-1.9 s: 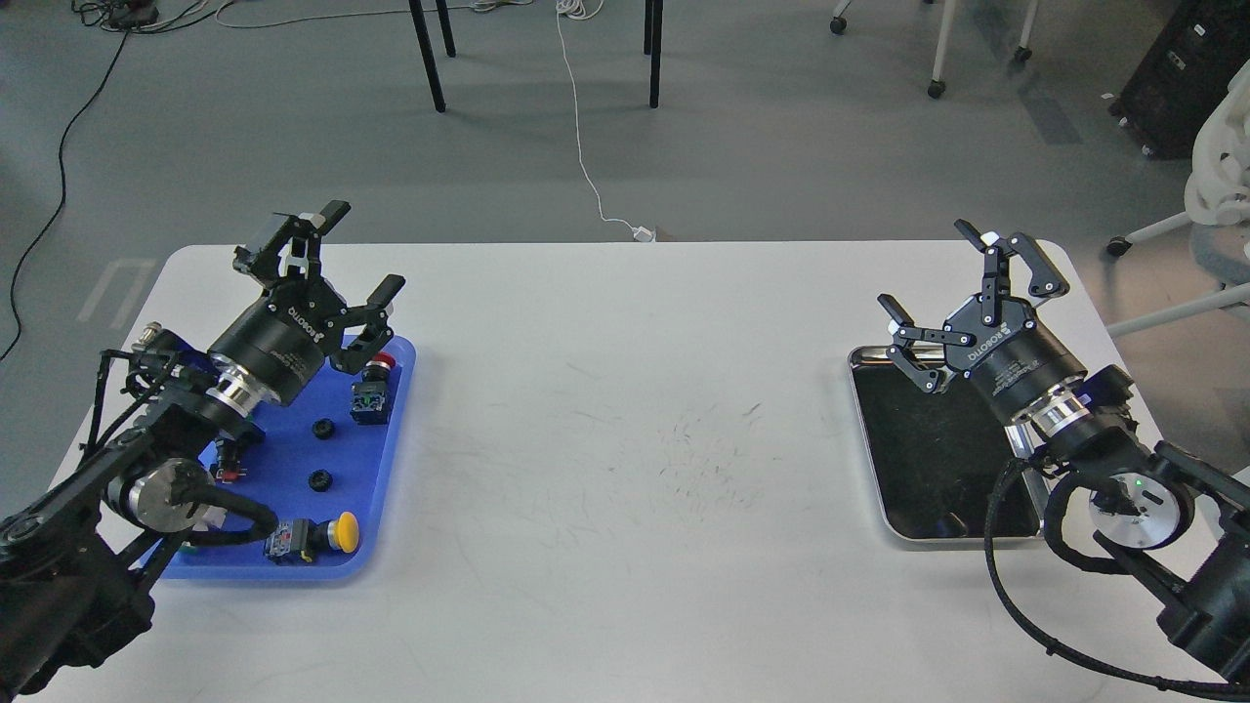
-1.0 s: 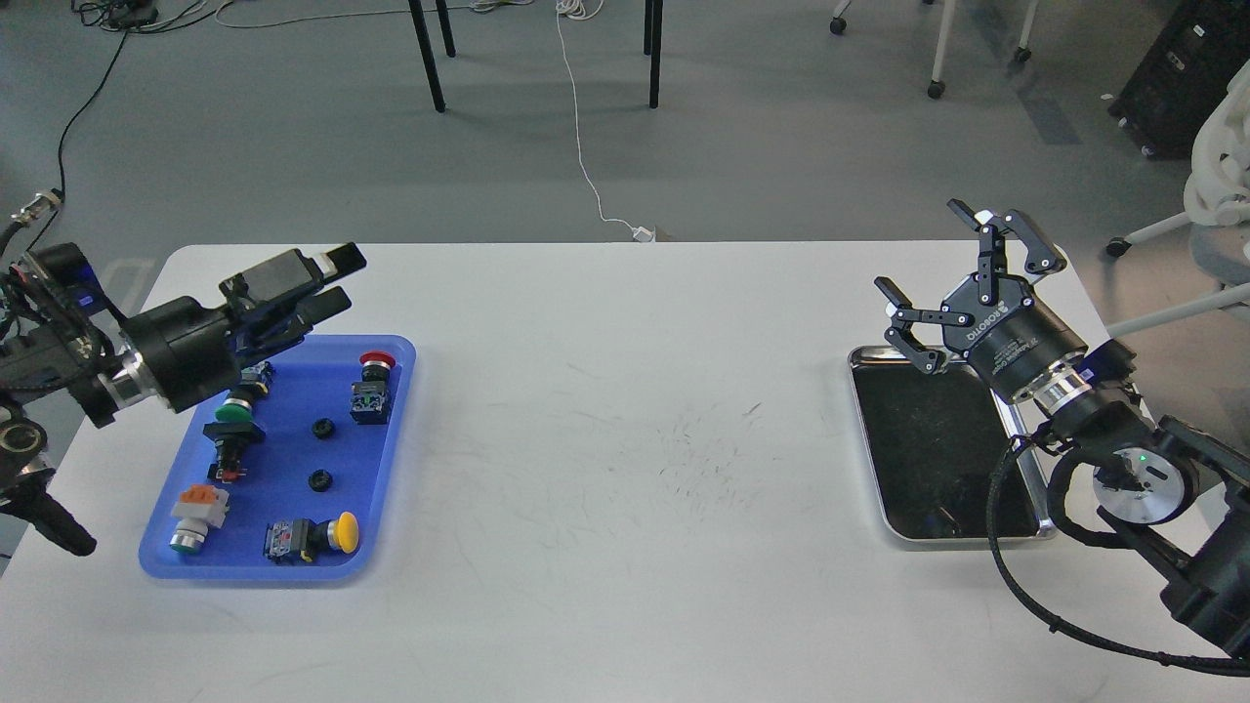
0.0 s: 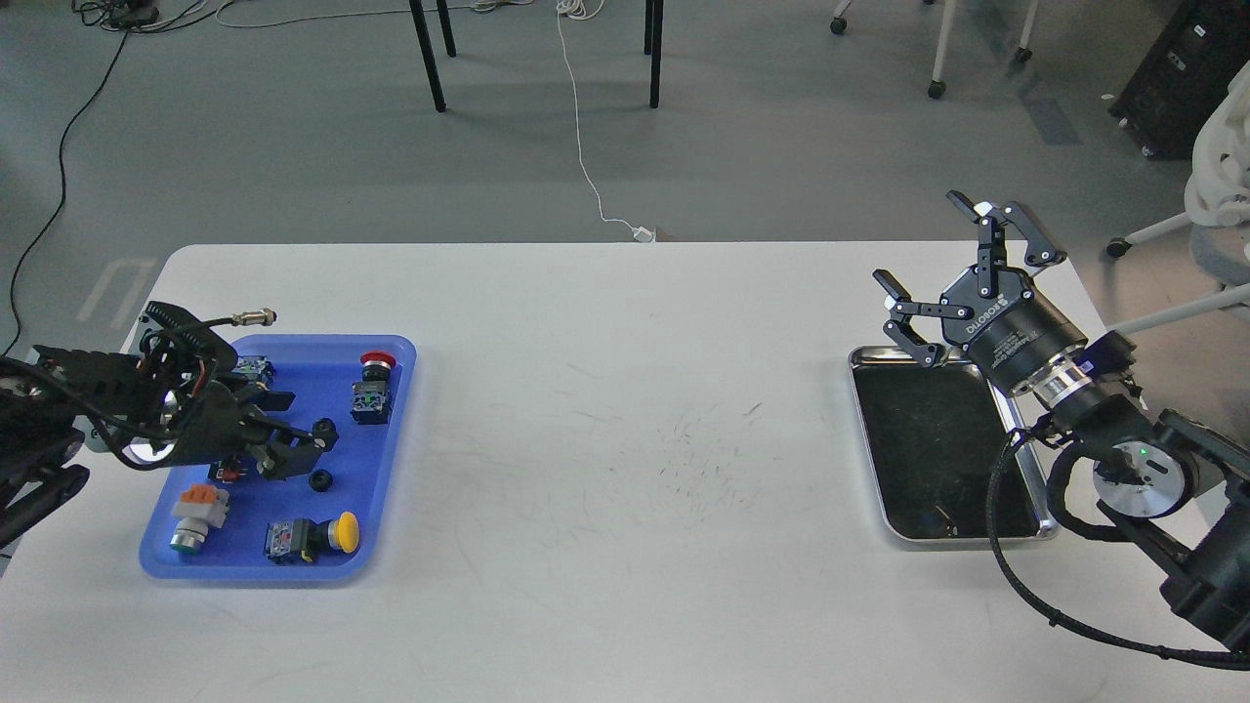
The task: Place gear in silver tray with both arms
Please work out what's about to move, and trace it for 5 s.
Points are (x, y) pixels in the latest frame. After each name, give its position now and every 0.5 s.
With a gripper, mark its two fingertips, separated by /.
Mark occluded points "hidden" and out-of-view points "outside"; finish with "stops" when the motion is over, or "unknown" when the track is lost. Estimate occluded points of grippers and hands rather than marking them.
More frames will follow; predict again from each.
small black gear: (324, 428) (324, 428) (323, 428) (340, 428) (501, 449) (662, 469) (700, 497) (701, 505) (701, 506) (701, 506) hidden
robot's left gripper: (332, 437)/(295, 406) (341, 443)/(305, 415) (324, 436)/(318, 432) (289, 421)/(284, 416) (420, 336)/(415, 329) (687, 472)/(684, 463) (717, 508)/(714, 499) (711, 534)/(694, 476) (709, 445)/(673, 381) (504, 188)/(498, 242) (385, 146)/(414, 213)
robot's right gripper: (951, 195)/(882, 267) (951, 195)/(882, 267) (952, 192)/(883, 264) (955, 191)/(886, 263) (967, 132)/(894, 209) (905, 1)/(841, 101) (904, 2)/(842, 102) (911, 3)/(848, 102) (941, 60)/(902, 154) (794, 308)/(830, 328) (681, 474)/(716, 420)

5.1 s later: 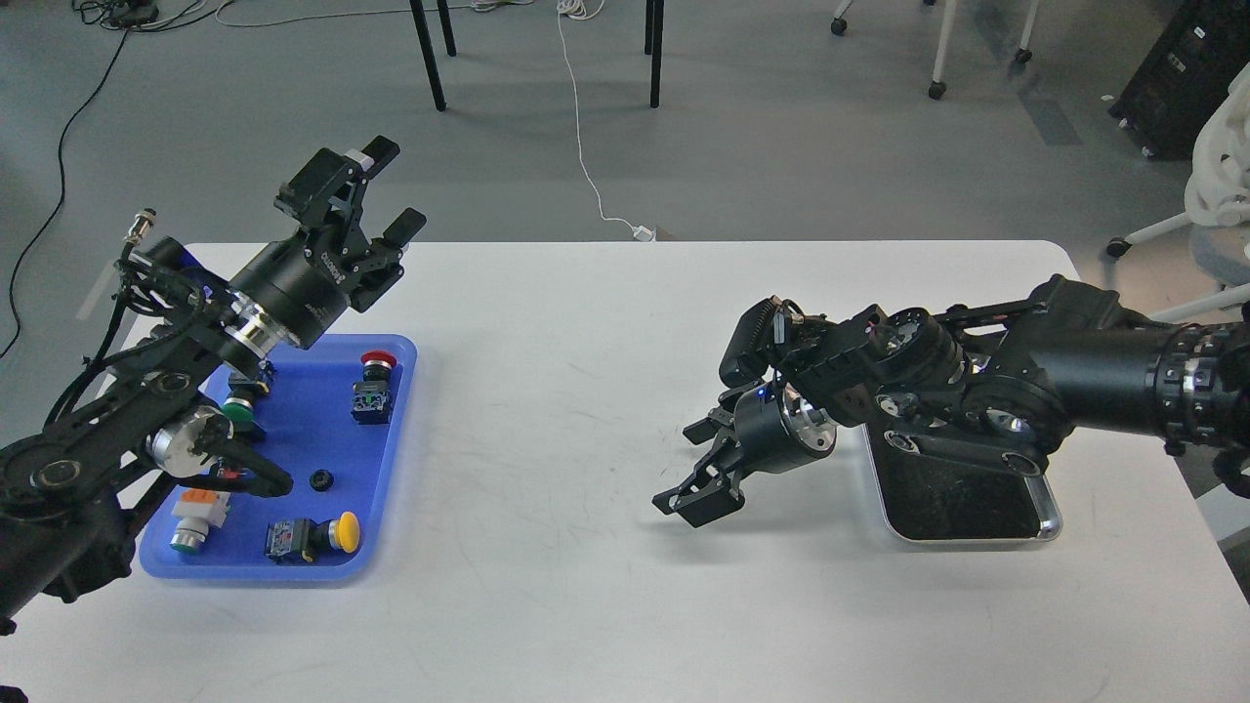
small black gear: hidden (701, 506) (701, 506) (701, 506) (742, 428) (849, 378) (933, 411) (926, 421) stops
robot's left gripper: (385, 146)/(415, 213) (390, 152)/(419, 218) (391, 151)/(420, 218) (392, 150)/(422, 217) (392, 150)/(421, 217) (396, 151)/(426, 218) (404, 152)/(435, 219) (402, 151)/(432, 218) (430, 202)/(430, 254) (407, 439)/(365, 389) (346, 477)/(312, 442)
robot's right gripper: (665, 499)/(693, 440) (678, 520)/(694, 475) (683, 527)/(696, 486) (694, 519)/(700, 499) (703, 490)/(707, 480) (890, 350)/(897, 342) (929, 410)/(938, 401) (906, 434)/(949, 387) (830, 265)/(874, 280) (840, 181)/(803, 254) (866, 188)/(818, 258)

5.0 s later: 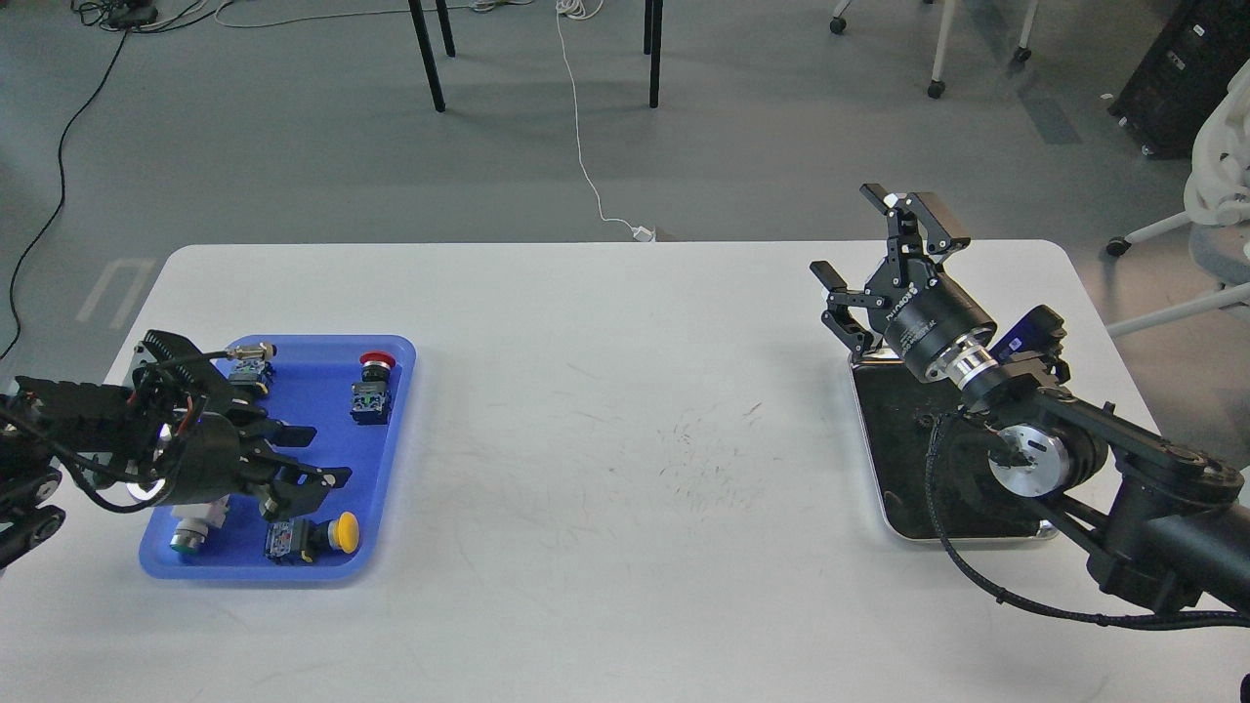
small black gear: (320, 480) (320, 480) (320, 480) (316, 473) (403, 359) (536, 402) (627, 463) (701, 514) stops
robot's left gripper: (346, 475)/(313, 440) (334, 485)/(300, 454) (328, 491)/(305, 472) (320, 482)/(314, 477) (410, 361)/(404, 353) (670, 456)/(668, 446) (720, 509)/(717, 499) (708, 547)/(693, 480) (704, 479)/(677, 409) (534, 177)/(524, 228) (395, 113)/(425, 179)
robot's right gripper: (866, 188)/(818, 258) (870, 182)/(822, 253) (870, 180)/(822, 251) (870, 178)/(822, 250) (868, 146)/(818, 220) outside/(731, 73) outside/(717, 82) outside/(721, 82) outside/(790, 79) (751, 320)/(792, 331) (710, 503)/(739, 443)

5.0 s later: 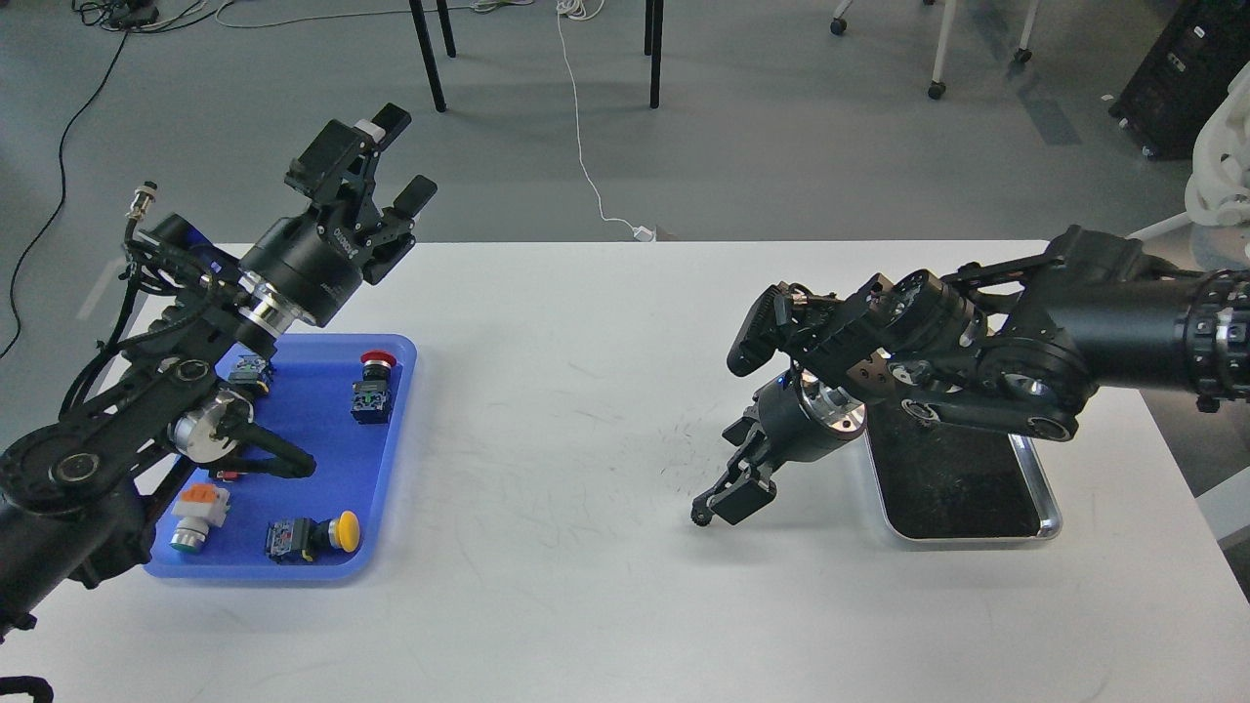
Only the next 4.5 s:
small black gear: (701, 514) (701, 514) (701, 514) (701, 514) (701, 510) (703, 500) (868, 368) (961, 453) (953, 484) (953, 484)
robot's left gripper: (395, 113)/(424, 179) (409, 119)/(439, 185) (407, 117)/(437, 184) (402, 115)/(433, 181) (402, 115)/(433, 182) (402, 115)/(433, 181) (414, 123)/(443, 189) (432, 127)/(462, 193) stops
robot's right gripper: (705, 507)/(731, 445) (685, 526)/(697, 482) (686, 539)/(696, 500) (705, 527)/(711, 501) (702, 521)/(704, 510) (704, 506)/(705, 500) (867, 380)/(870, 373) (956, 458)/(961, 449) (946, 505)/(967, 470) (870, 419)/(914, 374)

